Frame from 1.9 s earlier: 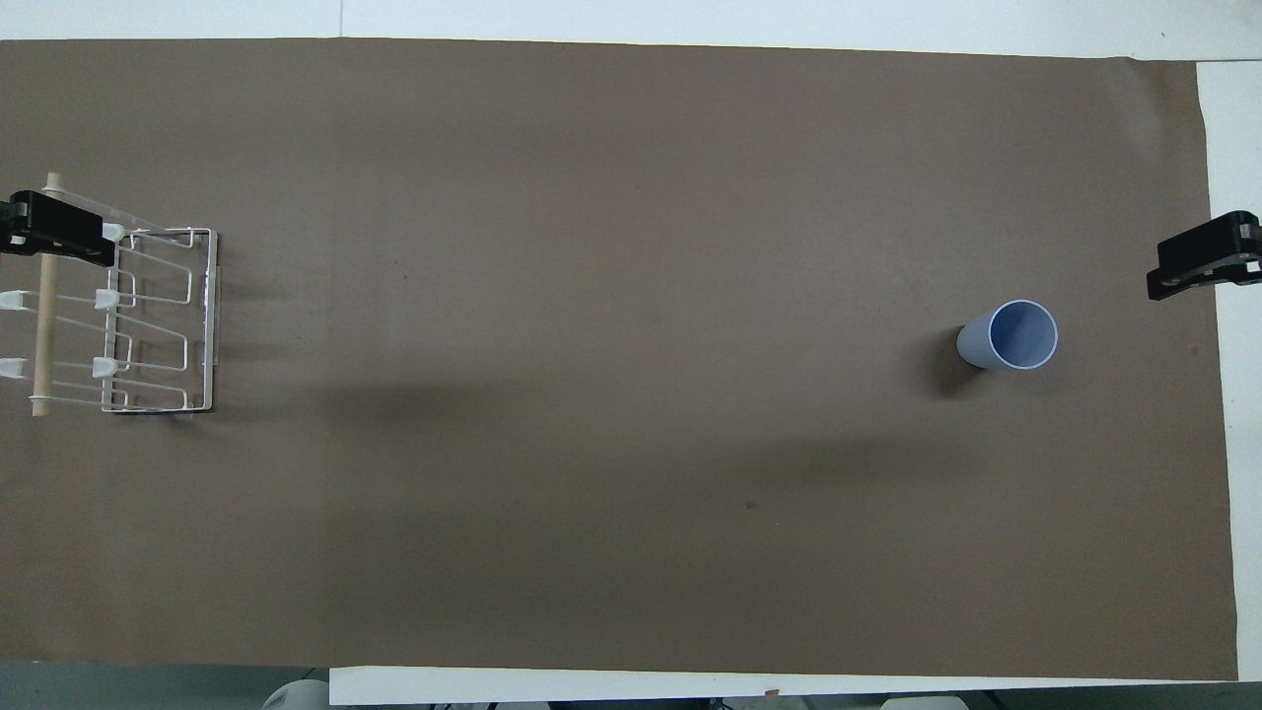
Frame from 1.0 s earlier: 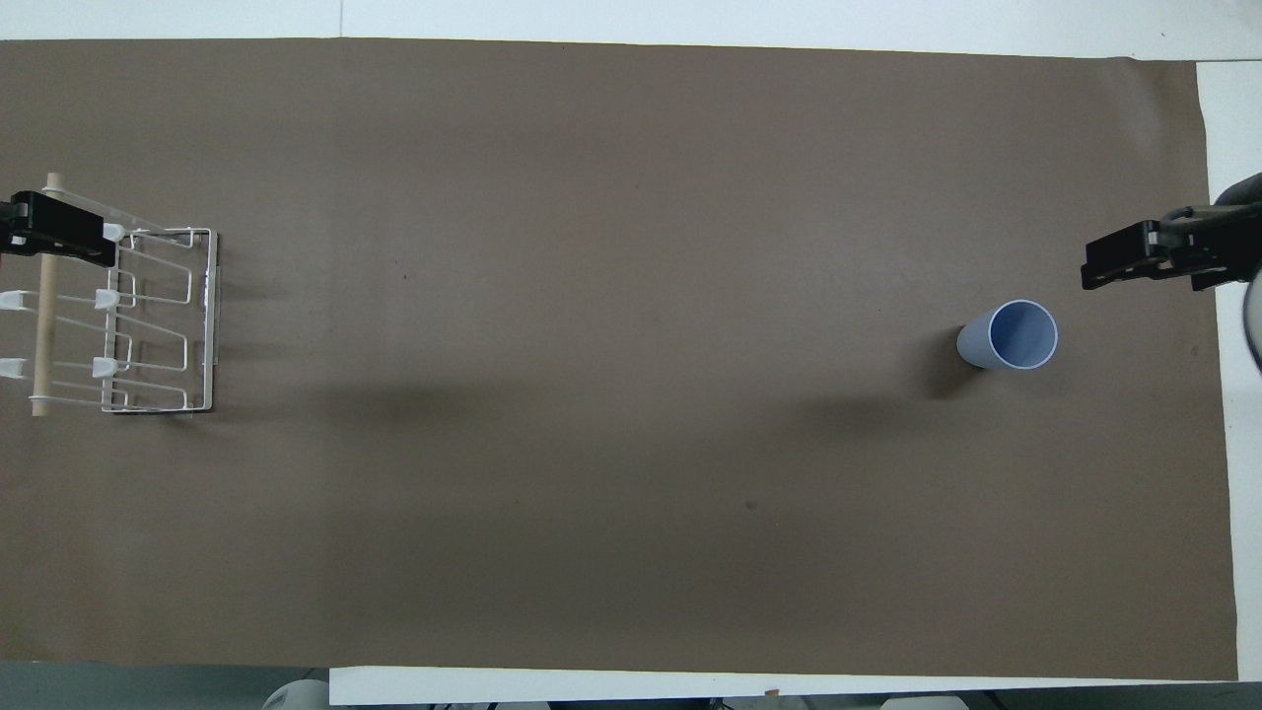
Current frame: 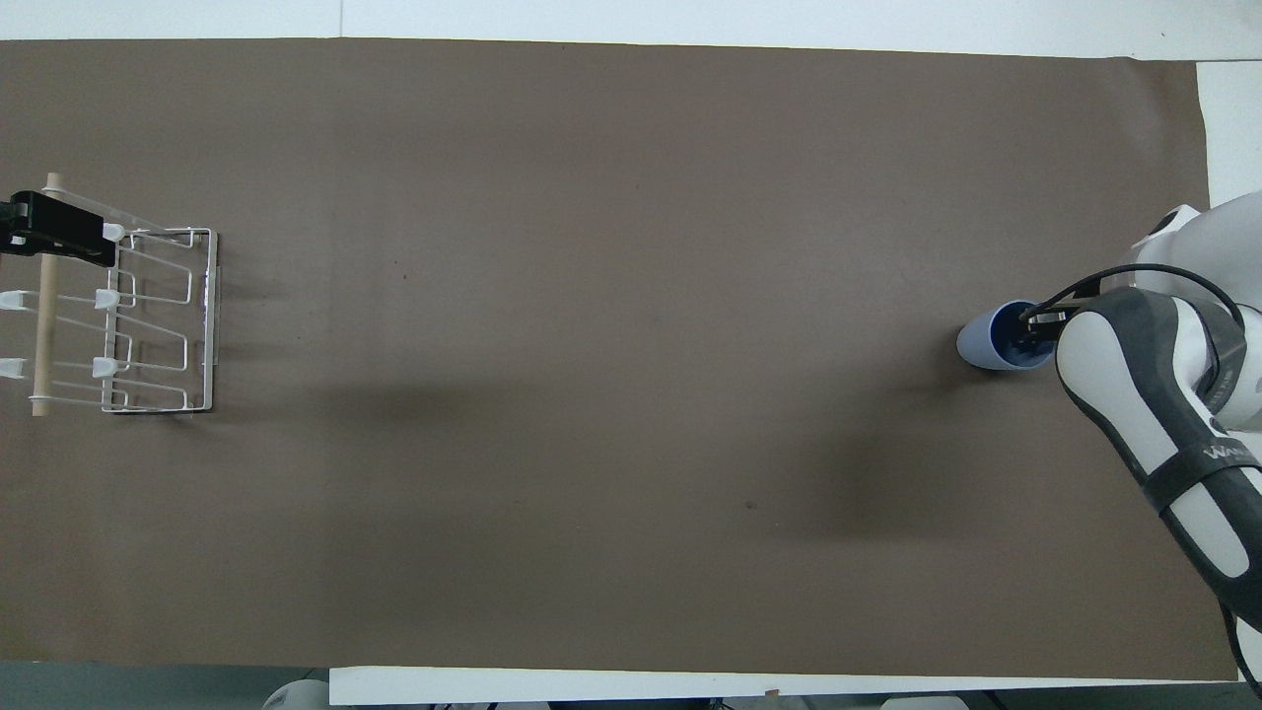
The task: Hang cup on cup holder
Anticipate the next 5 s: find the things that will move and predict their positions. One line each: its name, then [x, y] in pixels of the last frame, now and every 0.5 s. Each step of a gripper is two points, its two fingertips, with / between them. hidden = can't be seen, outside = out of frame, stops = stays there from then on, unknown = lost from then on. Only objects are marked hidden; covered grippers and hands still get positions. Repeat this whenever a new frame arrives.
light blue cup: [1008, 335] [1010, 332] [916, 291] [703, 238] [578, 252] [518, 264] stops
robot's left gripper: [98, 252]/outside [98, 252]/outside [85, 252]/outside [94, 301]/outside [238, 248]/[155, 315] [332, 209]/[305, 311] [409, 213]/[401, 319] [472, 210]/[476, 315] [505, 223]/[514, 324] [514, 234]/[522, 314] [514, 233]/[521, 314]
robot's right gripper: [1061, 334]/[1011, 336] [1036, 332]/[1032, 333] [941, 299]/[937, 299] [706, 260]/[704, 257] [552, 296]/[549, 292] [545, 303]/[543, 299] [544, 308]/[541, 305] [544, 308]/[541, 305] [545, 307]/[542, 303] [545, 307]/[543, 303] [560, 315]/[535, 279]

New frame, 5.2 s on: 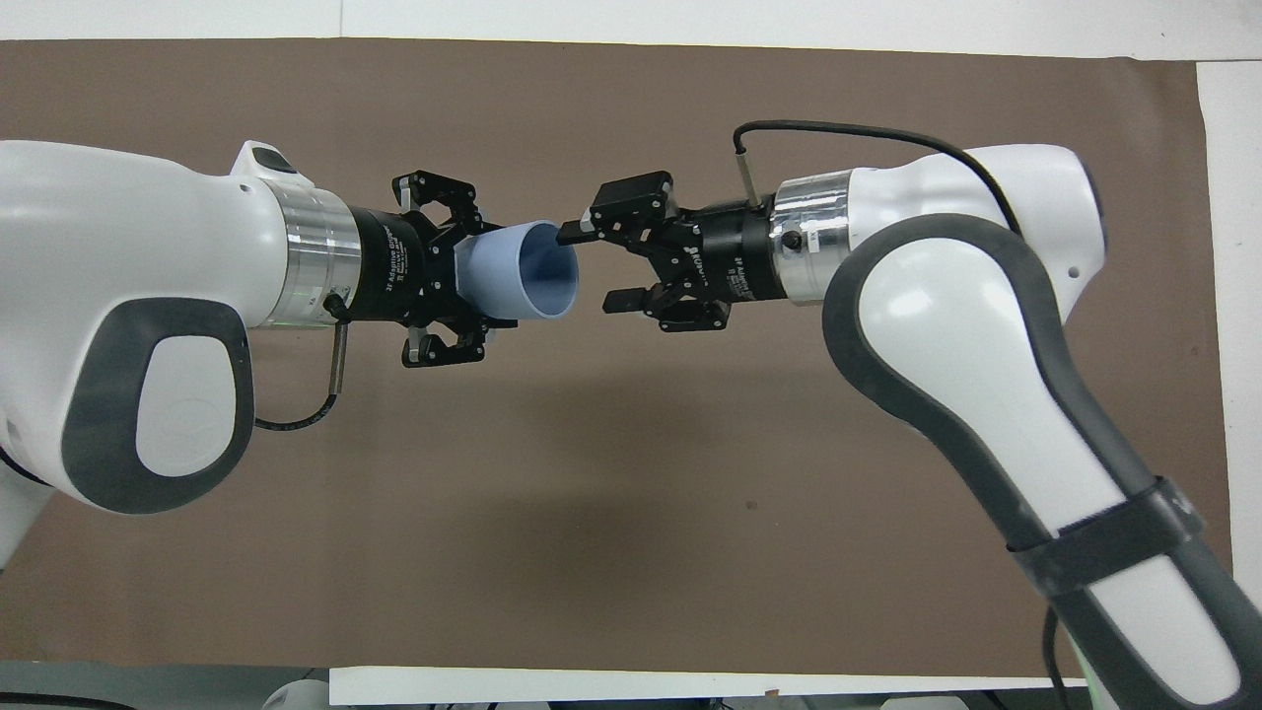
light blue cup: [513, 272] [348, 286] [126, 234] hidden hidden hidden hidden hidden hidden hidden [142, 250]
robot's left gripper: [499, 236]/[503, 317] [320, 245]/[313, 320] [70, 183]/[60, 263] outside [27, 123]/outside [38, 143]/[9, 209] [39, 149]/[11, 213] [58, 169]/[31, 232] [79, 187]/[52, 251] [85, 178]/[56, 257] [63, 143]/[22, 227]
robot's right gripper: [608, 297]/[568, 236] [781, 242]/[726, 182] [969, 217]/[887, 191] [1173, 266]/[1059, 249] outside/[1184, 283] outside/[1169, 298] outside/[1163, 314] stops

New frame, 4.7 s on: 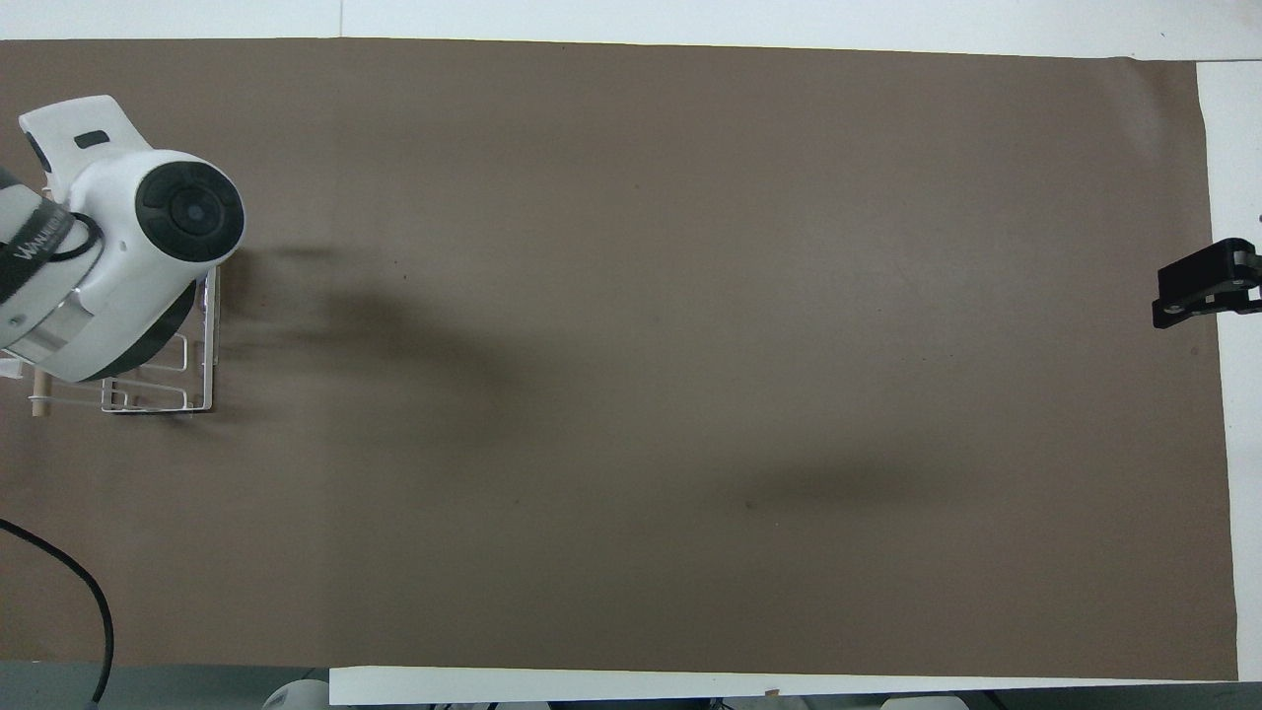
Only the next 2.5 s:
robot's left gripper: [82, 166]/[52, 246] [59, 150]/[3, 234] [81, 223]/outside [89, 251]/outside [61, 225]/outside [84, 246]/outside

